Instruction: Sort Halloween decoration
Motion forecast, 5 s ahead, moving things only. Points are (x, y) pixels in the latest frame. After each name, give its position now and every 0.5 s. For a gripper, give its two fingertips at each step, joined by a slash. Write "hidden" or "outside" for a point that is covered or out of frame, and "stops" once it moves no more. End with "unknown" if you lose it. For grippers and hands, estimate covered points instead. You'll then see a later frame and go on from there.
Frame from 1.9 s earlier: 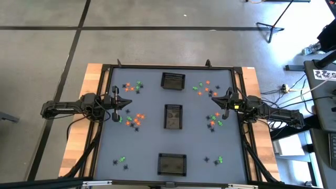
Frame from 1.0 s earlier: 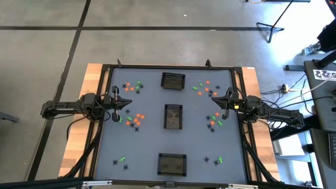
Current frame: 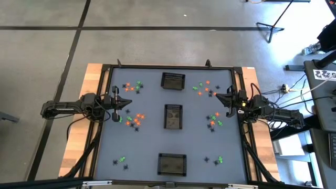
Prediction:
orange toy spider: (200, 93) (200, 93) (200, 93) (200, 93) (200, 93) (200, 93) (200, 93) (199, 94) (192, 95) (184, 88) (181, 80)
robot's right gripper: (216, 95)/(216, 95) (223, 94)/(223, 93) (217, 95)/(217, 95) (216, 86)/(216, 86) (206, 94)/(206, 94) (199, 93)/(202, 90) (199, 94)/(202, 92) (199, 94)/(199, 93) (190, 97)/(191, 97) (184, 89)/(184, 88) (181, 81)/(182, 80)

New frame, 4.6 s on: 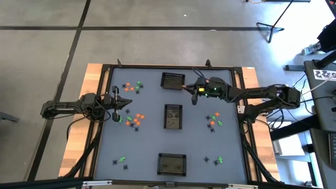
orange toy spider: (183, 86) (180, 79) (177, 80) hidden hidden (179, 85) stops
robot's right gripper: (183, 86)/(184, 86) (180, 80)/(180, 79) (173, 79)/(173, 78) (174, 84)/(176, 80) (191, 89)/(192, 85) (202, 104)/(203, 100) (212, 99)/(214, 95) (213, 94)/(217, 91) (212, 94)/(215, 92) (213, 95)/(216, 93) (209, 97)/(212, 94)

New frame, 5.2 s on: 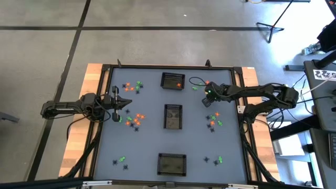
black toy spider: hidden hidden (192, 124) (188, 140) (179, 152) (176, 159) stops
robot's left gripper: (132, 101)/(132, 101) (132, 101)/(132, 101) (132, 101)/(132, 101) (132, 101)/(132, 101) (132, 101)/(132, 101) (132, 101)/(132, 101) (132, 101)/(132, 101) (132, 101)/(132, 101) (132, 101)/(132, 101) (129, 93)/(129, 93) (133, 106)/(133, 106)
robot's right gripper: (209, 97)/(211, 95) (207, 96)/(207, 96) (193, 119)/(193, 119) (193, 140)/(193, 140) (180, 151)/(180, 151) (178, 163)/(177, 162) (179, 153)/(177, 148) (189, 132)/(188, 129) (195, 122)/(194, 118) (194, 121)/(194, 117) (194, 119)/(194, 115)

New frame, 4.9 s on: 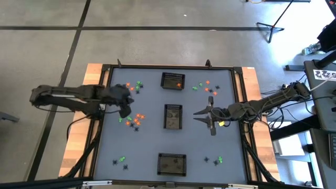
green toy bug: (120, 119) (120, 119) hidden hidden hidden hidden (161, 108) (169, 111) (174, 120) stops
robot's left gripper: (134, 102)/(134, 102) (132, 114)/(132, 114) (122, 114)/(122, 114) (121, 118)/(123, 120) (118, 120)/(121, 122) (124, 119)/(124, 119) (158, 109)/(158, 109) (171, 112)/(172, 113) (171, 113)/(172, 116) (167, 117)/(168, 120) (144, 128)/(144, 131)

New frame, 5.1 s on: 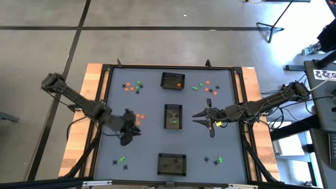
green toy bug: (122, 159) hidden hidden hidden hidden hidden (170, 119) (172, 116) (177, 113) stops
robot's left gripper: (140, 133)/(140, 135) (126, 151)/(127, 154) (122, 161)/(123, 163) (120, 155)/(122, 157) (120, 155)/(120, 155) (133, 142)/(133, 142) (164, 120)/(164, 120) (172, 116)/(173, 117) (169, 116)/(170, 119) (138, 134)/(138, 138) (115, 158)/(116, 161)

